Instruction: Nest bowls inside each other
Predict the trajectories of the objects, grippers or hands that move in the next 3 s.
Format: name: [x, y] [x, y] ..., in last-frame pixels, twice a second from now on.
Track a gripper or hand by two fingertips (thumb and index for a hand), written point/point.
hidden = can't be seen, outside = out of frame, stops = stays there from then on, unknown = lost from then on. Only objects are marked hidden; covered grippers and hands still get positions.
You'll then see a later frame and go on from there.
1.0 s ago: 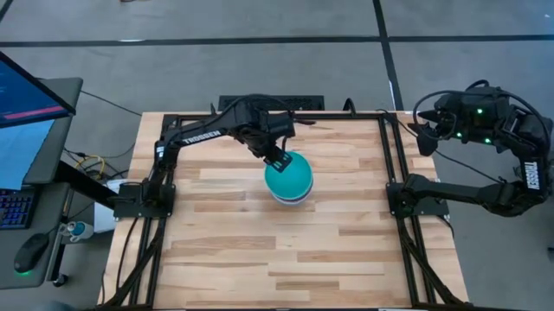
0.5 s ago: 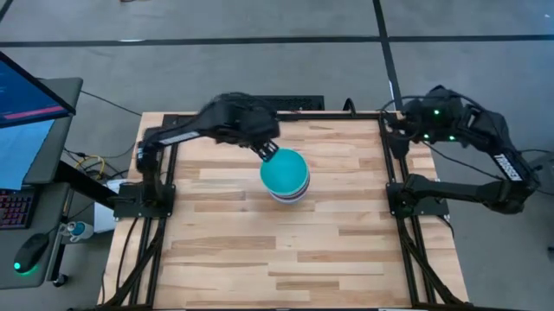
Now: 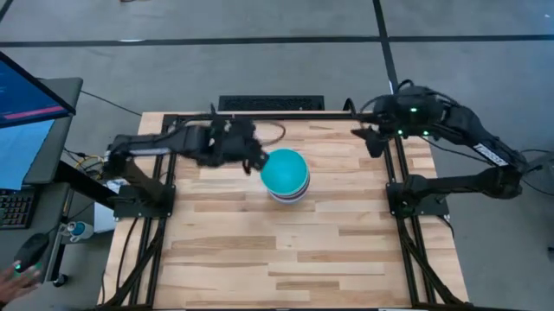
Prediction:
human hand: [19, 262]/[36, 268] [25, 238]/[39, 244] [29, 242]/[40, 250] stops
robot's left gripper: [247, 134]/[254, 139] [249, 135]/[252, 141] [221, 141]/[223, 145] [215, 144]/[218, 146] [215, 152]/[219, 156] [206, 155]/[211, 160] [208, 160]/[211, 165]
robot's right gripper: [353, 133]/[360, 121] [434, 100]/[436, 87] [412, 137]/[416, 129] [373, 146]/[372, 134] [341, 163]/[346, 155] stops

